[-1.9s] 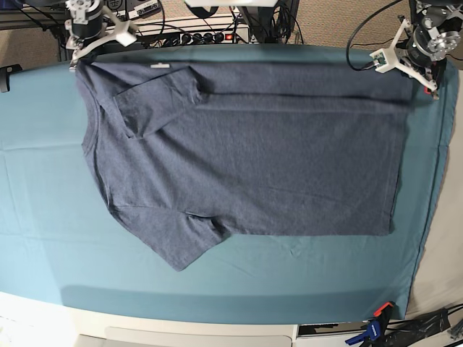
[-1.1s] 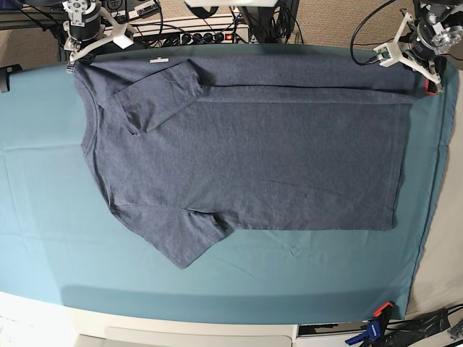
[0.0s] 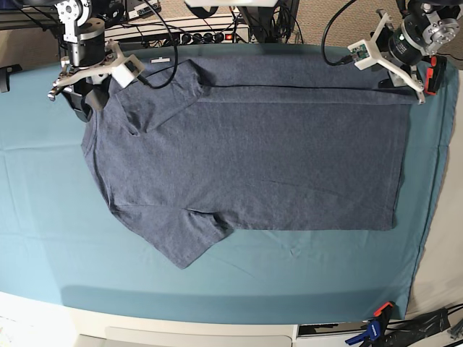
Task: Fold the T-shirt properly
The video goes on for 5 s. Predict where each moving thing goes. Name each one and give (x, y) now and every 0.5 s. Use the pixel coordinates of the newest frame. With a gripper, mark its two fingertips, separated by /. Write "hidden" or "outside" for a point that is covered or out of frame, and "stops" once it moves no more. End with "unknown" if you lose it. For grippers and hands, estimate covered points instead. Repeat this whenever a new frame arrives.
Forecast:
robot's left gripper: (382, 90)/(375, 73) (366, 132)/(355, 115) (386, 156)/(374, 142) (388, 169)/(376, 155) (386, 179)/(373, 170) (394, 217)/(381, 215) (402, 238)/(390, 241) (410, 217)/(400, 223) (394, 219)/(384, 225) (383, 222)/(379, 224) (389, 224)/(388, 225)
robot's right gripper: (90, 105)/(77, 116) (117, 158)/(96, 162) (108, 196)/(90, 194) (105, 233)/(93, 229) (74, 221)/(61, 215) (85, 224)/(69, 221) (93, 241)/(77, 239) (93, 241)/(76, 239) (91, 238)/(75, 236) (91, 238)/(75, 236) (87, 240)/(71, 237)

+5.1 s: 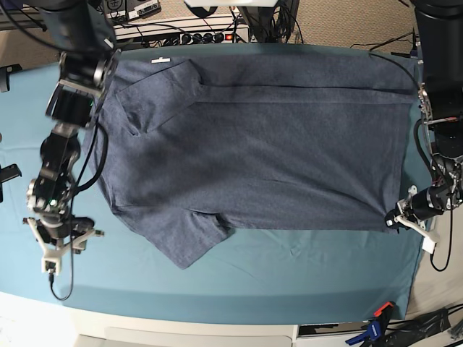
blue-grey T-shirt: (242, 145) (242, 145) (242, 145) (242, 145) (242, 145) (242, 145) (242, 145) (242, 142) (244, 129) (243, 121) (241, 119)
robot's left gripper: (392, 225)/(391, 225) (393, 227)/(392, 227) (392, 228)/(391, 229) (391, 228)/(390, 228) (391, 228)/(390, 229) (391, 228)/(391, 229) (391, 228)/(391, 229) (389, 224)/(388, 224) (409, 195)/(409, 195) (404, 178)/(404, 179) (404, 191)/(404, 192)
robot's right gripper: (81, 242)/(65, 239) (103, 242)/(86, 238) (115, 216)/(97, 214) (131, 222)/(112, 219) (131, 211)/(112, 208) (144, 213)/(125, 210) (133, 208)/(133, 208) (126, 193)/(125, 193) (126, 167)/(126, 167) (110, 147)/(109, 147) (76, 155)/(76, 155)

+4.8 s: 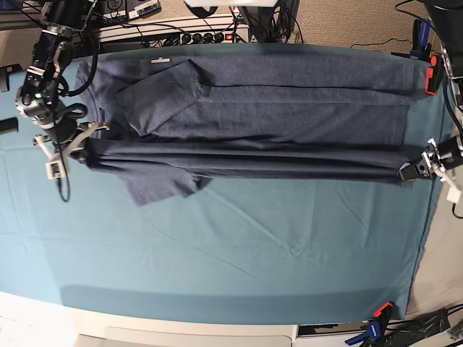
robot's left gripper: (405, 180)/(405, 180) (407, 193)/(406, 193) (430, 189)/(430, 189) (424, 170)/(424, 171) (389, 192)/(385, 193) (346, 209)/(339, 207) (342, 206)/(334, 204) (337, 191)/(330, 189) (331, 183)/(324, 181) (334, 195)/(333, 195) (373, 216)/(372, 216)
robot's right gripper: (88, 154)/(87, 154) (80, 154)/(79, 154) (79, 139)/(78, 140) (80, 137)/(79, 137) (85, 140)/(84, 140) stops

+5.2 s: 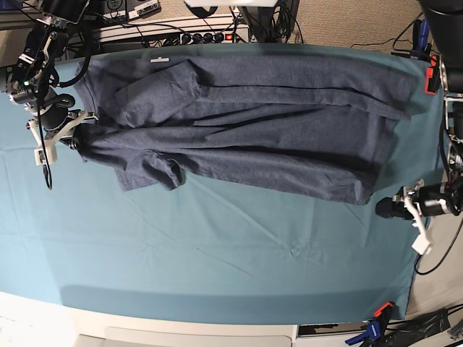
blue-grey T-shirt: (244, 120) (244, 120) (244, 120) (244, 120) (244, 120) (244, 120) (245, 128) (245, 128) (244, 125) (247, 130) (248, 128)
robot's left gripper: (380, 214)/(380, 214) (378, 214)/(369, 213) (371, 213)/(361, 211) (367, 206)/(358, 206) (361, 203)/(360, 203) (361, 203)/(360, 203) (371, 231)/(370, 231) (379, 228)/(378, 228) (396, 208)/(395, 208) (420, 240)/(420, 240) (424, 225)/(423, 225)
robot's right gripper: (85, 140)/(84, 140) (85, 140)/(84, 140) (85, 140)/(84, 140) (85, 141)/(84, 141) (85, 141)/(84, 141) (85, 141)/(84, 141) (85, 141)/(84, 141) (83, 148)/(82, 148) (80, 155)/(80, 155) (82, 155)/(81, 155) (82, 151)/(81, 151)

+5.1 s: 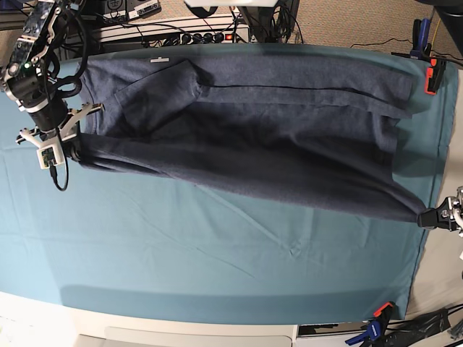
blue-grey T-shirt: (247, 127) (245, 115) (244, 109) (243, 107) (243, 106) stops
robot's left gripper: (424, 225)/(423, 225) (423, 190)/(422, 190) (418, 163)/(417, 164) (425, 164)/(424, 165) (425, 145)/(424, 145) (423, 135)/(423, 135) (416, 128)/(415, 128) (424, 131)/(417, 132) outside/(459, 173) outside/(459, 181) outside/(457, 181)
robot's right gripper: (80, 150)/(79, 150) (78, 141)/(77, 142) (74, 137)/(73, 138) (75, 129)/(74, 130) (77, 126)/(76, 126) (80, 114)/(79, 114) (80, 111)/(79, 111) (88, 100)/(70, 104) (89, 116)/(70, 120) (95, 132)/(77, 131) (125, 131)/(110, 129)

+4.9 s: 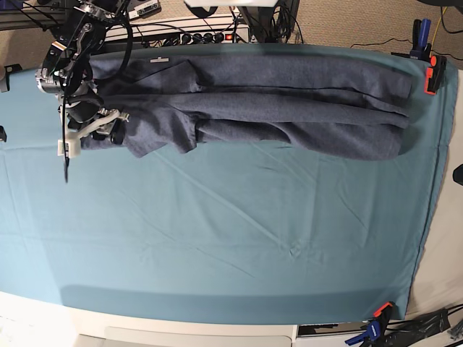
robot's right gripper: (124, 134)/(109, 131) (122, 127)/(115, 126) (142, 121)/(141, 121) (146, 93)/(145, 93) (148, 97)/(148, 98) (153, 102)/(152, 102) (148, 94)/(147, 95) (150, 89)/(150, 89) (167, 58)/(166, 59) (137, 72)/(136, 73) (135, 68)/(123, 79)

